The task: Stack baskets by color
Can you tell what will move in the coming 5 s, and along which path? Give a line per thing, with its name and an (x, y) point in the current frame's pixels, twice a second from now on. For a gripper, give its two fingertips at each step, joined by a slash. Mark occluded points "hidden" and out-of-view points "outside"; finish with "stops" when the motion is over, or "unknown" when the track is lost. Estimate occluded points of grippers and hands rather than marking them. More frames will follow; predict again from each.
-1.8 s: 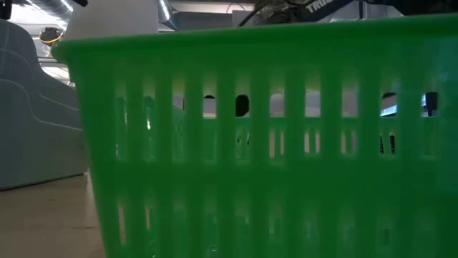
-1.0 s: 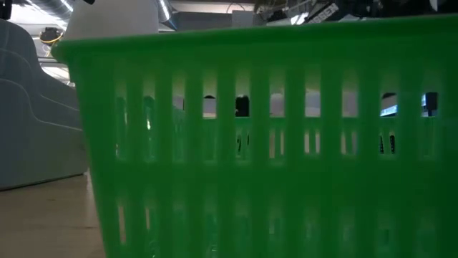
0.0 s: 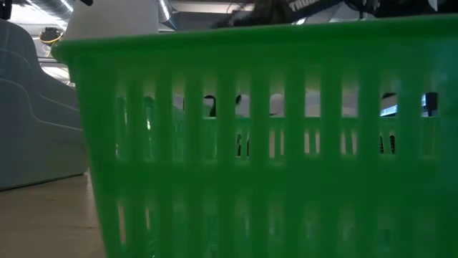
green slotted plastic basket: hidden hidden (197, 100) (199, 115) (201, 125) (203, 113) (203, 114) (200, 143) (199, 150) stops
right black gripper: (213, 138)/(222, 138) (208, 118)/(216, 118) (204, 99)/(210, 99) (203, 109)/(208, 109) (204, 119)/(210, 119) (205, 107)/(210, 107) (206, 108)/(212, 108) (202, 93)/(217, 93) (223, 84)/(241, 84) (251, 78)/(270, 78) (261, 80)/(275, 80)

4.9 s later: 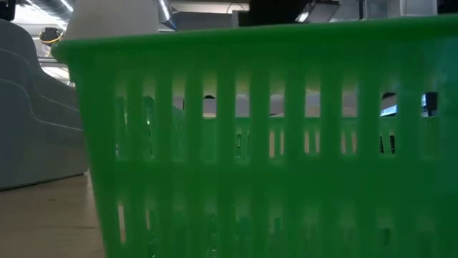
green slotted plastic basket: (276, 147) (252, 113) (228, 80) (211, 66) (225, 100) (215, 91) (208, 96) (212, 119) (215, 143) stops
green slotted plastic basket: (199, 150) (199, 150) (199, 150) (199, 150) (204, 145) (204, 146) (205, 149) (210, 149) (215, 149) stops
green slotted plastic basket: (198, 155) (198, 155) (198, 155) (198, 155) (203, 150) (204, 151) (205, 155) (210, 155) (215, 156) stops
right black gripper: (265, 82)/(279, 82) (246, 68)/(258, 68) (228, 54)/(237, 54) (212, 59)/(219, 59) (216, 95)/(223, 95) (210, 87)/(216, 89) (203, 78)/(214, 79) (203, 73)/(222, 76) (203, 69)/(230, 72) outside outside

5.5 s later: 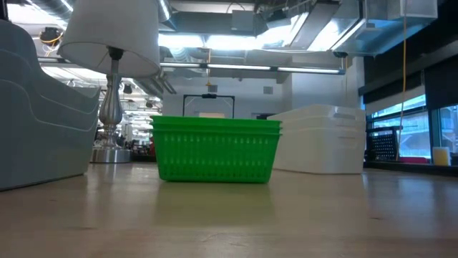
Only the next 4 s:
right black gripper: outside outside (351, 19)/(361, 19) (365, 54)/(376, 55) (380, 79)/(392, 80) (383, 82)/(396, 83) (384, 84)/(397, 85) stops
left black gripper: outside (47, 4)/(57, 6) (44, 7)/(54, 9) (44, 7)/(54, 9) (47, 7)/(57, 9) (44, 19)/(55, 20) (42, 31)/(53, 32) (40, 44)/(51, 45) (39, 52)/(50, 52)

